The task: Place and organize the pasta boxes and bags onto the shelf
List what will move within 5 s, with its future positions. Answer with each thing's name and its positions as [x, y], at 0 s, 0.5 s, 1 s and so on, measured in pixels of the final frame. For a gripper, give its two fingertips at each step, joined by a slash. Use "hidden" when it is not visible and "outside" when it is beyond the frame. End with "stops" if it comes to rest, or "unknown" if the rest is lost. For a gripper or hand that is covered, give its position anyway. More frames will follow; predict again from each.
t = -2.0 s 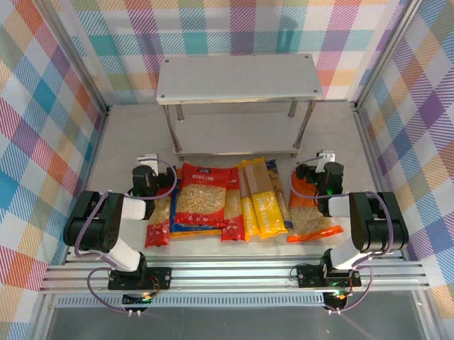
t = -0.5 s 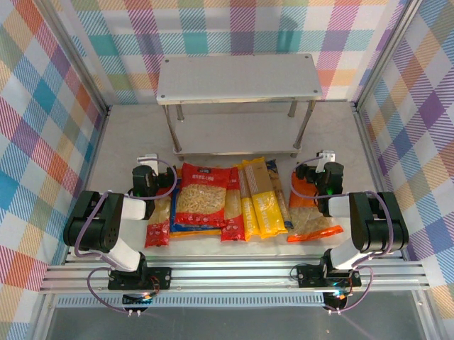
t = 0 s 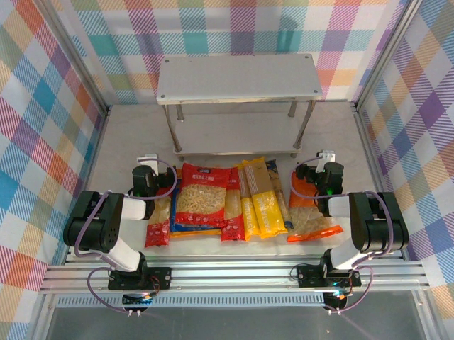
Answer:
robot's left gripper: [146, 167]/[170, 166] [146, 167]/[170, 166] [146, 167]/[170, 166] [146, 167]/[170, 166] [146, 167]/[170, 166] [147, 167]/[170, 166] [150, 149]/[168, 148] [170, 161]/[190, 159] [170, 174]/[189, 171] stops
robot's right gripper: [302, 162]/[325, 163] [302, 162]/[325, 163] [302, 162]/[325, 163] [302, 162]/[325, 163] [302, 162]/[325, 163] [302, 163]/[325, 164] [310, 141]/[332, 143] [275, 178]/[297, 176] [256, 210]/[280, 207] [257, 216]/[281, 212] [259, 216]/[277, 213]

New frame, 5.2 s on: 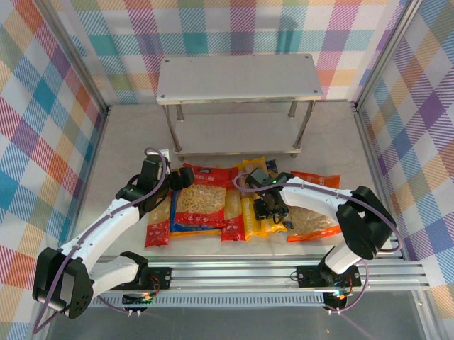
yellow spaghetti bag: [264, 195] [265, 195] [267, 188] [271, 162] [273, 139] [274, 134] [278, 130] stops
robot's left gripper: [170, 176]/[190, 172] [171, 177]/[189, 173] [171, 178]/[188, 175] [171, 178]/[189, 175] [171, 178]/[189, 175] [171, 178]/[189, 175] [170, 178]/[189, 174] [168, 179]/[187, 176] [163, 183]/[183, 180] [154, 193]/[177, 186] [145, 217]/[168, 207]
robot's right gripper: [261, 216]/[275, 214] [264, 215]/[271, 214] [270, 212]/[276, 211] [270, 179]/[275, 178] [273, 157]/[279, 156] [275, 149]/[280, 148] [279, 144]/[284, 143] [277, 143]/[288, 141] [274, 143]/[292, 141] [263, 163]/[281, 160] [252, 179]/[271, 174]

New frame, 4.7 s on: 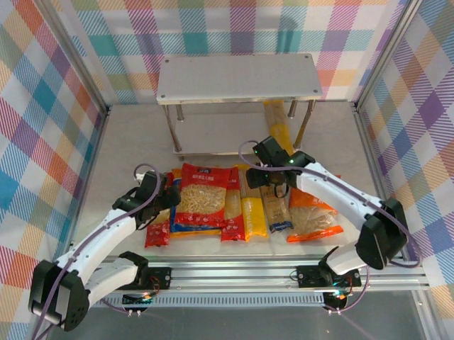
red spaghetti bag: [160, 210] [160, 210] [160, 209] [160, 207] [156, 202] [154, 195] [164, 178] [180, 167] [185, 148] [189, 135] [191, 136]
robot's left gripper: [150, 202]/[173, 194] [145, 227]/[168, 217] [148, 231]/[171, 221] [153, 227]/[167, 221] [158, 219]/[162, 217] [152, 209]/[157, 208] [159, 200]/[163, 199] [180, 184]/[184, 183] [188, 159]/[192, 158] [190, 148]/[194, 147] [188, 150]/[192, 149]

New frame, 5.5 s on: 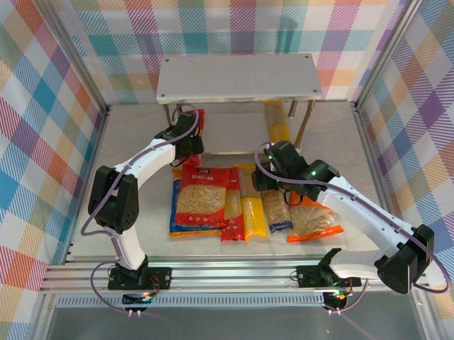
dark blue spaghetti bag: [274, 196] [274, 196] [274, 196] [274, 196] [274, 196] [274, 197] [275, 197] [275, 198] [264, 178] [256, 160] [257, 149]
robot's left gripper: [187, 148]/[198, 146] [184, 144]/[200, 140] [182, 168]/[198, 168] [179, 176]/[196, 175] [178, 175]/[196, 175] [178, 174]/[196, 173] [178, 174]/[196, 173] [181, 173]/[198, 173] stops
robot's right gripper: [257, 179]/[278, 175] [260, 182]/[281, 178] [267, 204]/[288, 201] [265, 213]/[288, 210] [267, 213]/[289, 210] [266, 214]/[283, 212] [272, 214]/[280, 213] [274, 215]/[281, 214] [273, 215]/[280, 214] [254, 173]/[261, 172] [256, 150]/[262, 150]

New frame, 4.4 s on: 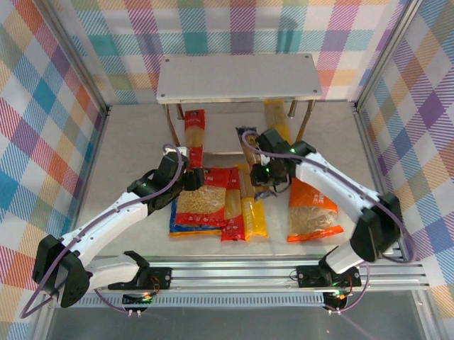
dark blue spaghetti bag: [255, 162] [257, 151] [258, 140] [259, 129] stops
red bag of short pasta: [203, 195] [203, 195] [203, 195] [203, 195] [203, 195] [203, 195] [203, 195] [203, 195] [202, 195] [199, 196] [189, 197]
blue and yellow pasta bag: [196, 203] [196, 203] [196, 203] [196, 203] [196, 203] [196, 203] [196, 203] [196, 203] [196, 203] [193, 203] [184, 205]
robot's left gripper: [182, 174]/[199, 173] [182, 172]/[200, 172] [182, 174]/[199, 174] [181, 173]/[199, 173] [180, 174]/[198, 174] [178, 178]/[196, 178] [197, 184]/[212, 188] [232, 197]/[246, 202] [224, 190]/[237, 192] [206, 187]/[220, 187] [193, 190]/[207, 190]
robot's right gripper: [256, 181]/[263, 181] [255, 151]/[262, 151] [256, 148]/[262, 147] [258, 144]/[265, 143] [254, 139]/[270, 138] [257, 139]/[276, 139] [261, 163]/[281, 162] [278, 173]/[299, 173] [278, 177]/[299, 178] stops

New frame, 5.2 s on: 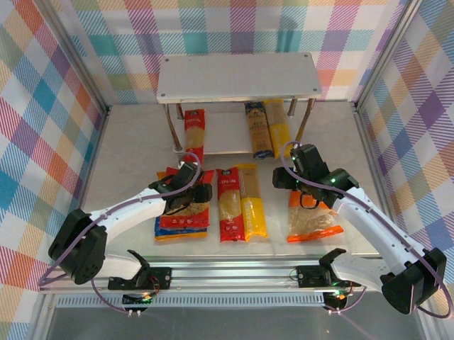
red spaghetti bag: [231, 204] [231, 204] [231, 204] [231, 204] [231, 204] [231, 204] [234, 202] [229, 200] [226, 175] [228, 135] [221, 128]
robot's left gripper: [193, 191]/[207, 191] [217, 195]/[233, 198] [219, 205]/[238, 207] [219, 211]/[240, 212] [221, 214]/[242, 215] [224, 214]/[240, 217] [233, 213]/[237, 213] [224, 215]/[227, 215] [222, 186]/[225, 187] [225, 144]/[229, 144] [216, 139]/[220, 139]

